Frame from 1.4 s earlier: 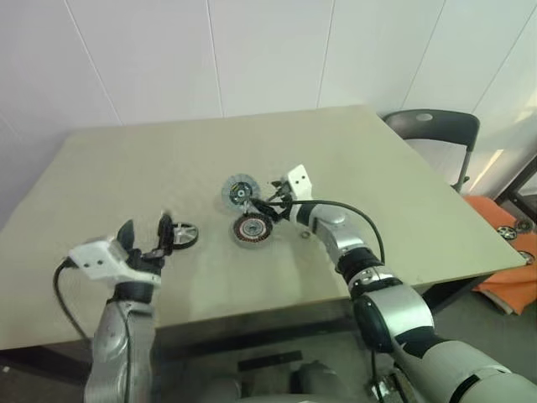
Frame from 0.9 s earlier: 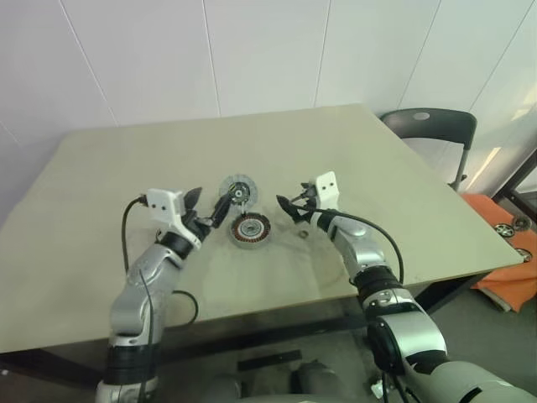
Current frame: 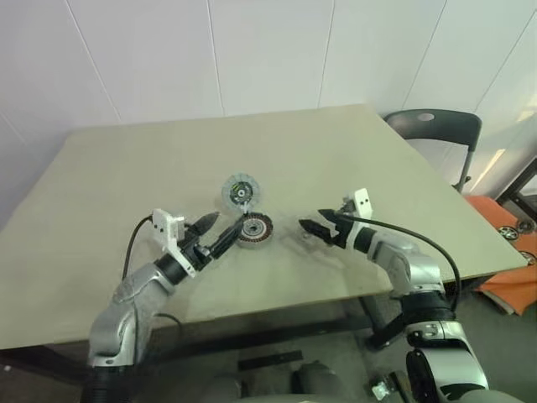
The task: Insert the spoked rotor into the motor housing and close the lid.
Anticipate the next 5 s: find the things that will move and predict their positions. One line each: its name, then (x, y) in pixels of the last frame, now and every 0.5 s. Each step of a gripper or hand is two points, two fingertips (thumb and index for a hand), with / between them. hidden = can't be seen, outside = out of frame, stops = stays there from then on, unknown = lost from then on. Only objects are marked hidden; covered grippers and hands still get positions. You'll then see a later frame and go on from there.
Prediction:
left gripper: (219, 212)/(247, 216) (219, 209)/(247, 213) (220, 205)/(247, 210) (219, 203)/(245, 209) (215, 201)/(241, 207) (214, 202)/(240, 208) (215, 201)/(241, 206) stops
right gripper: (299, 221)/(318, 211) (296, 216)/(316, 206) (293, 210)/(315, 201) (291, 208)/(312, 199) stops

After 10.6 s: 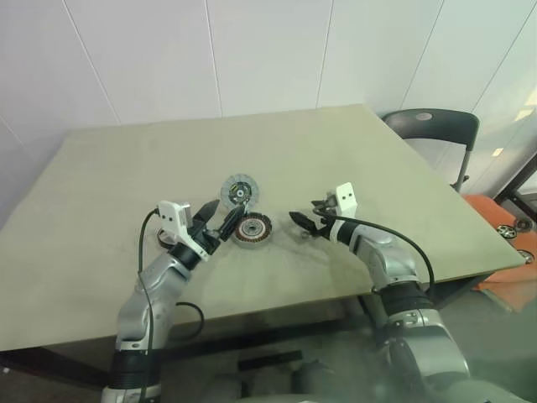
blue and silver spray can: hidden (519, 200) (530, 236) (530, 246) (532, 256) (532, 256) hidden hidden hidden hidden hidden
human hand: outside (498, 220)/(509, 149) (523, 259)/(531, 208) (523, 264)/(533, 216) (525, 272)/(534, 226) (523, 272)/(534, 226) outside outside outside outside outside

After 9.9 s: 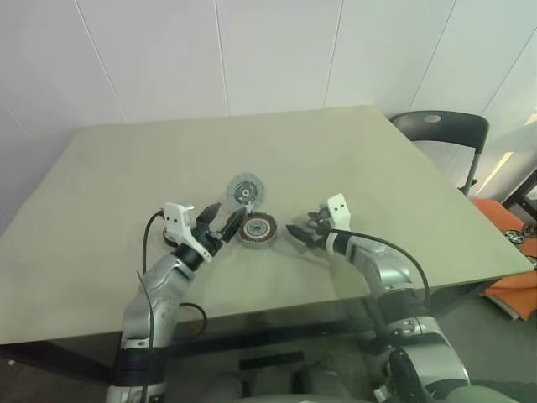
right gripper: (286, 225)/(307, 213) (286, 226)/(307, 214) (285, 226)/(306, 214) (284, 226)/(305, 214) (283, 226)/(304, 215) (281, 227)/(302, 215) (282, 226)/(304, 215) (287, 214)/(310, 204) (299, 212)/(322, 201) (307, 218)/(329, 207) (307, 219)/(330, 208)

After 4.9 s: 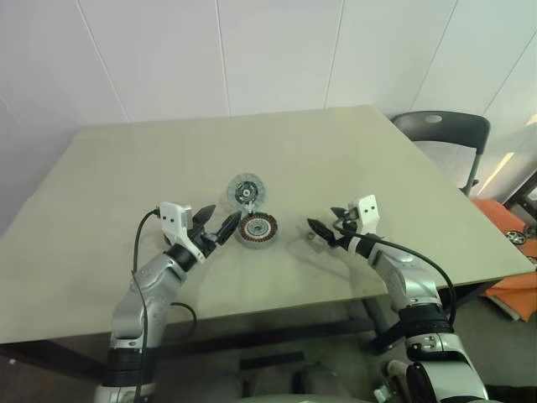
left gripper: (216, 205)/(241, 211) (217, 205)/(242, 211) (216, 209)/(241, 215) (189, 200)/(216, 201) (173, 197)/(202, 197) (168, 202)/(198, 203) (166, 202)/(196, 202) (163, 202)/(193, 202) (161, 204)/(191, 203) (161, 201)/(191, 200) (169, 200)/(199, 200)
right gripper: (307, 218)/(330, 208) (305, 221)/(328, 210) (304, 222)/(327, 211) (304, 219)/(327, 207) (309, 217)/(334, 206) (316, 217)/(343, 207) (313, 217)/(340, 206) (309, 216)/(336, 206) (305, 214)/(331, 202) stops

